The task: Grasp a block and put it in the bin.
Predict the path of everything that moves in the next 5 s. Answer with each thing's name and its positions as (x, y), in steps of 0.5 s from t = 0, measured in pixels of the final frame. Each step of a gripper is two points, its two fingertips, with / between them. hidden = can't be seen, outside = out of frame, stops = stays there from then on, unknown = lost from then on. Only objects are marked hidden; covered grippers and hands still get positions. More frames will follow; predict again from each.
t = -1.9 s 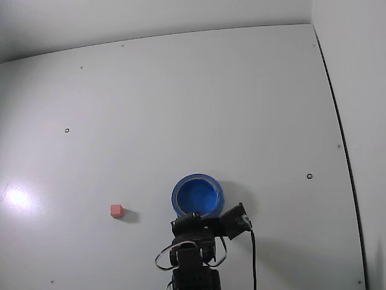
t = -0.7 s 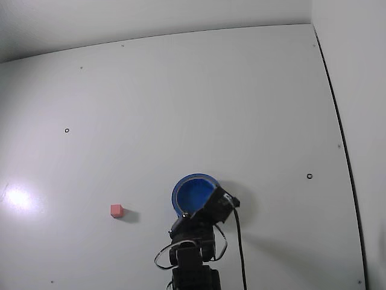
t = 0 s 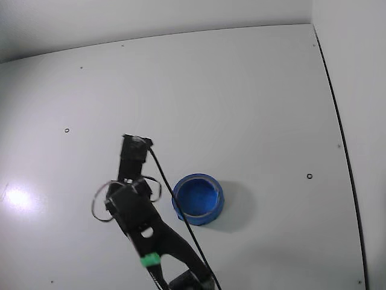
black robot gripper: (124, 193)/(133, 196) (117, 193)/(132, 198) (113, 198)/(131, 205) (112, 197)/(130, 203) (114, 202)/(131, 207) (111, 206)/(128, 211) (109, 209)/(125, 214) (110, 210)/(124, 214) (113, 209)/(124, 212) (118, 203)/(130, 206) (191, 180)/(200, 187)

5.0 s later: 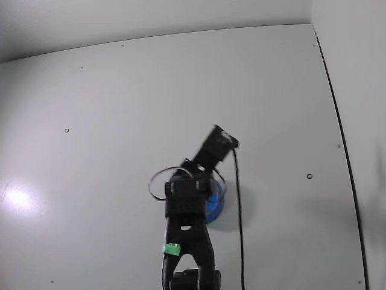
black robot gripper: (191, 180)/(200, 187) (186, 195)/(197, 204) (192, 192)/(201, 203) (204, 185)/(211, 193) (202, 201)/(206, 203) (179, 236)/(181, 241) (180, 236)/(182, 241) (188, 234)/(190, 238) (192, 233)/(193, 237) stops

